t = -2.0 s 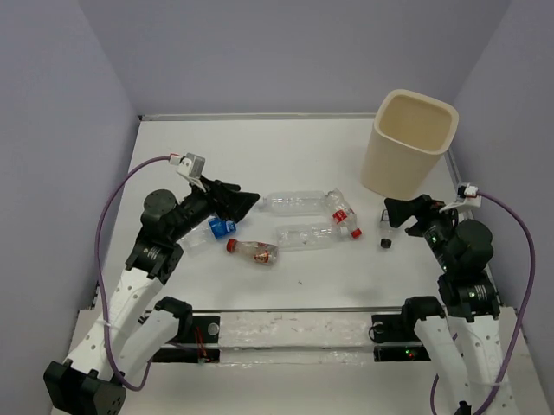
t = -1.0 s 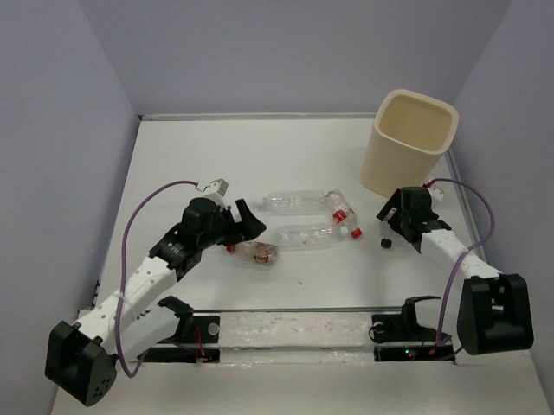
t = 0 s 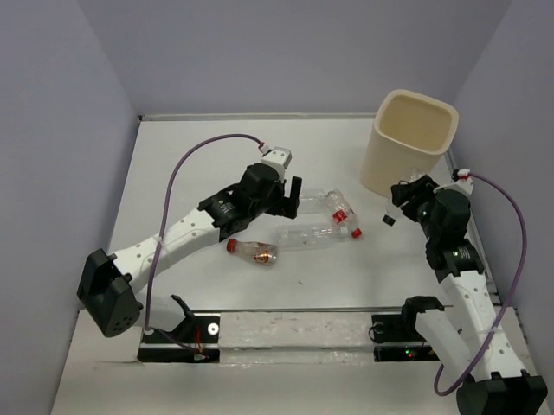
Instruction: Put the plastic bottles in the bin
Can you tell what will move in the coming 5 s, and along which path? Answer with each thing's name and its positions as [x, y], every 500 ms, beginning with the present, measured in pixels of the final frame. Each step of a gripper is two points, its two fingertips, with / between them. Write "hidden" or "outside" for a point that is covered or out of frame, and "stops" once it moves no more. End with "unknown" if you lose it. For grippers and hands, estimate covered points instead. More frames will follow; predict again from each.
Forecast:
small bottle with black cap: [402, 197] [407, 124] [410, 93] hidden hidden hidden hidden hidden hidden hidden hidden
clear unlabelled bottle: [292, 202] [292, 202] [290, 202] [286, 200] [283, 193] [307, 152] [324, 128] [342, 108] [383, 83] [400, 85] hidden
cola bottle with red label: [343, 213] [343, 213] [343, 213] [343, 213] [343, 213] [343, 213] [349, 207] [359, 192] [402, 173] [417, 173] [425, 151]
robot's left gripper: [268, 194]/[297, 203] [286, 182]/[307, 203] [289, 184]/[306, 205] [292, 193]/[305, 210] [288, 181]/[297, 190] [305, 139]/[316, 148] [322, 119]/[334, 126] [339, 100]/[351, 105] [380, 75]/[389, 79] [388, 76]/[402, 78] [389, 80]/[413, 88]
robot's right gripper: [393, 186]/[405, 195] [400, 94]/[416, 101] [408, 84]/[438, 94] [370, 128]/[389, 129] [339, 189]/[363, 190] [331, 202]/[355, 202] [338, 204]/[353, 204] [353, 181]/[369, 182] [396, 161]/[415, 165] [415, 160]/[436, 165] [423, 137]/[445, 143]

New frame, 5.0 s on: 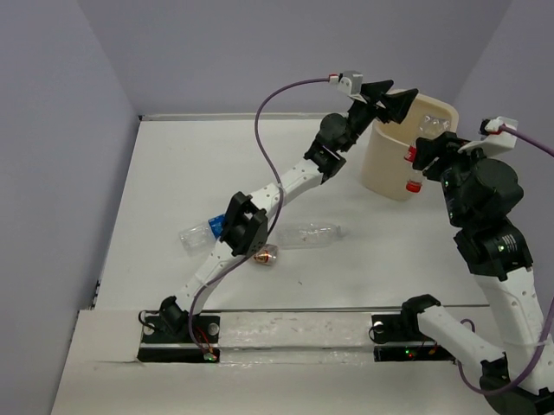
cola bottle with red label: [425, 151] [426, 116] hidden hidden hidden hidden hidden hidden hidden hidden hidden
clear bottle with blue-white cap: [311, 234] [311, 234] [311, 234] hidden hidden [303, 173] [268, 139] [202, 156] [196, 173] [198, 175] [211, 174]
short bottle with wide red cap: [253, 251] [253, 251] [253, 251] [253, 251] [253, 251] [253, 251] [253, 251] [253, 251] [254, 251] [298, 232] [423, 84]
robot's left gripper: [389, 80]/[413, 88] [327, 98]/[352, 109] [305, 208]/[328, 228] [309, 216]/[326, 241] [311, 218]/[322, 236] [312, 206]/[326, 223] [257, 130]/[282, 136] [192, 148]/[217, 147] [184, 167]/[208, 165] [187, 167]/[211, 167] [201, 167]/[223, 167]
robot's right gripper: [423, 137]/[445, 143] [425, 93]/[447, 99] [413, 94]/[446, 104] [388, 142]/[414, 145] [383, 162]/[407, 158] [376, 174]/[392, 162] [332, 196]/[339, 181] [250, 253]/[264, 229] [252, 258]/[262, 238] [286, 243]/[300, 226] [411, 82]/[437, 88]

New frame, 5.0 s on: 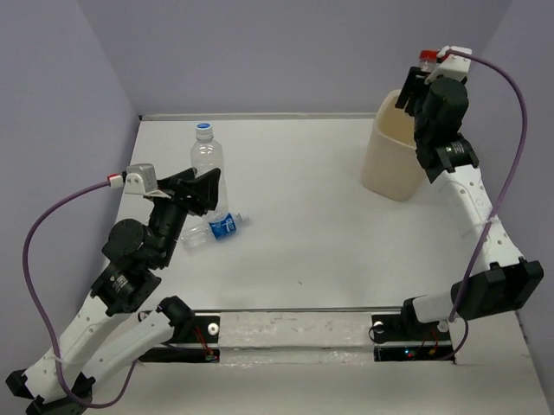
clear bottle with blue-white cap: [209, 175] [228, 171] [185, 159] [159, 167] [148, 172] [185, 161] [257, 141] [319, 88] [390, 77] [402, 91] [406, 117]
short bottle with wide red cap: [425, 80] [400, 133] [391, 132] [391, 132] [391, 132] hidden [391, 132] stops
bottle with blue label: [212, 231] [212, 231] [212, 231] [212, 231] [217, 232] [306, 132] [410, 92] hidden hidden hidden hidden
robot's left gripper: [199, 167]/[222, 168] [217, 165]/[240, 166] [174, 152]/[198, 150] [139, 163]/[163, 156] [134, 168]/[158, 161] [166, 158]/[190, 155] [248, 132]/[271, 134] [311, 77]/[333, 80] [384, 63]/[403, 69] [394, 77]/[410, 82] [389, 92]/[410, 99]
robot's right gripper: [405, 85]/[431, 90] [397, 97]/[429, 103] [255, 188]/[265, 163] [206, 233]/[207, 204] [203, 238]/[203, 224] [254, 144]/[267, 128] [406, 69]/[425, 69] [428, 80]/[441, 84] [414, 153]/[414, 153] [404, 181]/[404, 181] [394, 189]/[394, 189]

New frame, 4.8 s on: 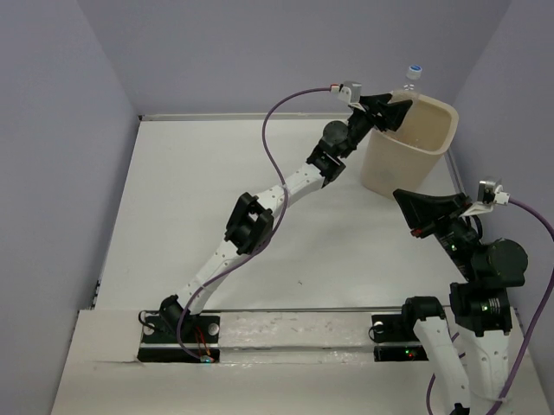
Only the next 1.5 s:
clear bottle with blue-white cap: [402, 104] [415, 143] stops
robot's left gripper: [388, 93]/[409, 99] [392, 97]/[414, 107] [326, 49]/[359, 73] [250, 160]/[286, 169]
robot's right gripper: [396, 187]/[396, 187] [396, 187]/[396, 187] [398, 183]/[412, 178] [414, 163]/[435, 161]

